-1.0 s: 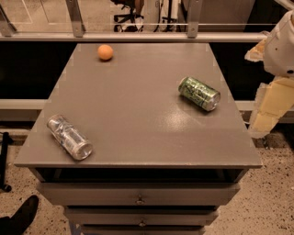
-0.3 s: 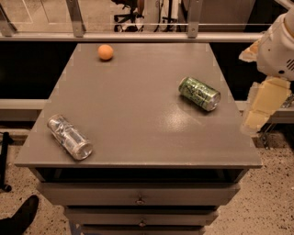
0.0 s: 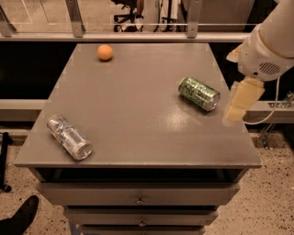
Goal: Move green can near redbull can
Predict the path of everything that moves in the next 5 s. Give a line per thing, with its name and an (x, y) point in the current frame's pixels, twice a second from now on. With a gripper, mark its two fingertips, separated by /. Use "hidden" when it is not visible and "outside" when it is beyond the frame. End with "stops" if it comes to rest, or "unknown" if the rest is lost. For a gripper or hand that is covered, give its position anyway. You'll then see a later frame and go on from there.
green can: (199, 94) (199, 94) (199, 94) (198, 92) (195, 87) (188, 81) (187, 81) (169, 84) (146, 85) (130, 93) (119, 100)
robot gripper: (227, 123)/(228, 58) (208, 116)/(215, 59) (197, 113)/(209, 68) (190, 109)/(204, 77) (190, 100)/(197, 83) (183, 94)/(191, 76) (182, 94)/(189, 76) (167, 97)/(171, 78) (147, 98)/(147, 77) (133, 107)/(129, 84) (123, 114)/(116, 90)

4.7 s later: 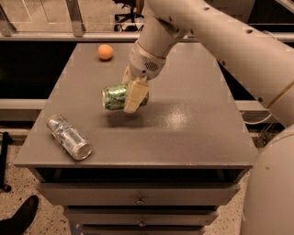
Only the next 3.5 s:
green can: (125, 96) (116, 102) (109, 105) (105, 107) (100, 110) (105, 114) (109, 112) (108, 112)
robot gripper: (129, 111)/(123, 87) (120, 115)/(113, 92) (115, 119)/(107, 95) (110, 121)/(102, 97) (106, 124)/(97, 100) (110, 129)/(93, 94) (118, 131)/(97, 86) (121, 129)/(102, 84)

